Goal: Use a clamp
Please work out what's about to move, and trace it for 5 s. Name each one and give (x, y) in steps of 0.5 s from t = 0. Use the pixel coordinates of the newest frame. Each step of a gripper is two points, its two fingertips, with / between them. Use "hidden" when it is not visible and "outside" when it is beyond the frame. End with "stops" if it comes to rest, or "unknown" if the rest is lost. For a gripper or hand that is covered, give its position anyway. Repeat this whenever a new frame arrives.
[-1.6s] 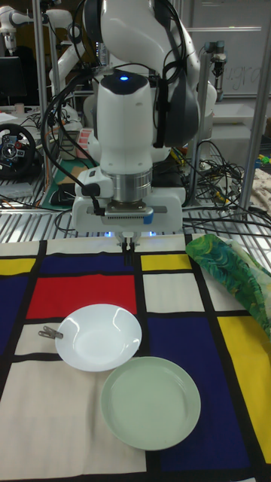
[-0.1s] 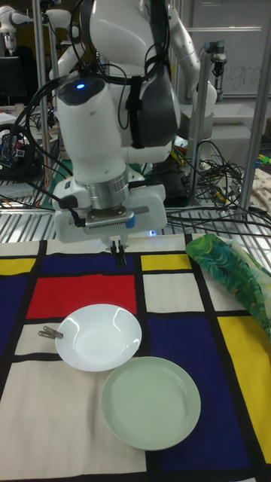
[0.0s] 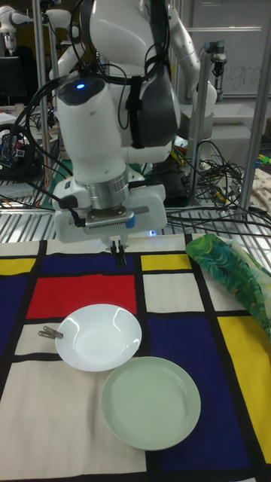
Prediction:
robot gripper: (119, 267)/(124, 266) (119, 267)/(124, 267) (119, 267)/(123, 267) (116, 268)/(121, 268) (111, 270)/(116, 270) (106, 272)/(111, 272) (84, 277)/(89, 276) (62, 281)/(67, 280) (44, 286)/(49, 284) (44, 290)/(49, 289) (44, 291)/(49, 290)

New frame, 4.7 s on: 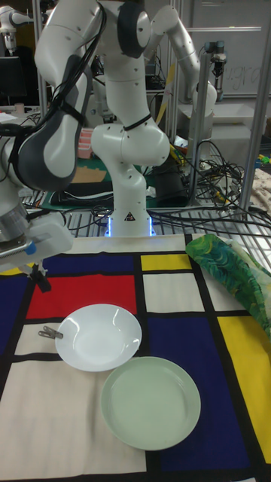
robot gripper: (44, 291)/(49, 290) (43, 291)/(49, 290) (43, 291)/(48, 290) (43, 291)/(48, 290) (38, 299)/(43, 297) (34, 306)/(38, 303) (30, 312)/(34, 309) (30, 316)/(34, 312) stops

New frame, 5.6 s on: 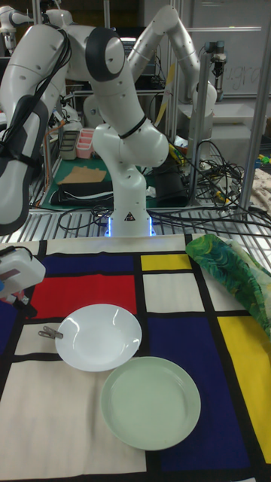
robot gripper: (31, 317)/(35, 314) (30, 319)/(39, 314) (29, 321)/(42, 315) (28, 324)/(46, 316) (27, 326)/(49, 316) (26, 328)/(53, 317) (25, 330)/(56, 318) (29, 333)/(59, 320) (34, 337)/(62, 323) (36, 338)/(64, 324) (38, 338)/(64, 325)

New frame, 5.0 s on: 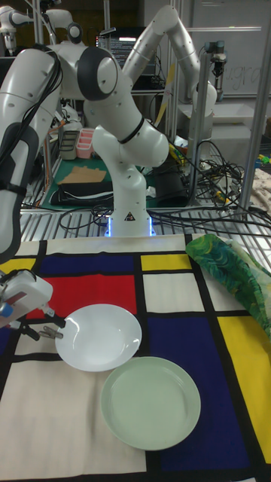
metal clip: (51, 333) (52, 333) (53, 333) (51, 331) (44, 326) (53, 320) (65, 314) (81, 314) (87, 315) (86, 317) (85, 319)
robot gripper: (38, 338)/(64, 325) (42, 337)/(61, 326) (45, 335)/(57, 328) (45, 332)/(52, 327) (38, 327)/(46, 321) (47, 320)/(55, 315) (60, 314)/(68, 309) (75, 313)/(84, 310) (81, 314)/(91, 312) (81, 316)/(90, 314) (80, 318)/(90, 316)

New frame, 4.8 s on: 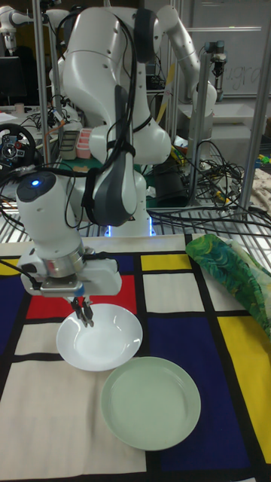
metal clip: (86, 319) (85, 319) (92, 320) (109, 320) (126, 321) (137, 323) (145, 326) (150, 327) (154, 327) (163, 333) (182, 345)
robot gripper: (80, 318)/(90, 316) (79, 319)/(90, 317) (86, 319)/(96, 318) (103, 320)/(113, 319) (121, 320)/(131, 319) (132, 321)/(142, 321) (139, 324)/(150, 323) (144, 325)/(155, 324) (148, 325)/(159, 325) (158, 331)/(169, 330) (177, 343)/(188, 343)

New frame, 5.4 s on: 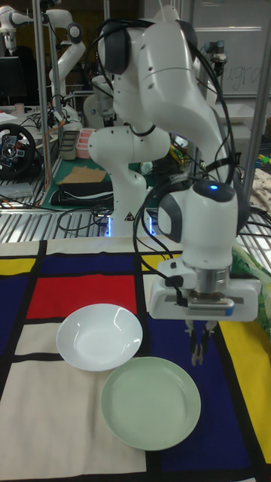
metal clip: (197, 355) (197, 362) (197, 368) (198, 370) (201, 371) (200, 372) (200, 373) (200, 374) (199, 377) (199, 379) (199, 380)
robot gripper: (193, 353)/(204, 353) (193, 359)/(204, 360) (193, 365)/(204, 366) (193, 367)/(205, 368) (196, 368)/(208, 370) (196, 368)/(208, 371) (196, 369)/(208, 372) (196, 370)/(207, 373) (196, 372)/(207, 375) (195, 374)/(206, 377) (195, 376)/(206, 379)

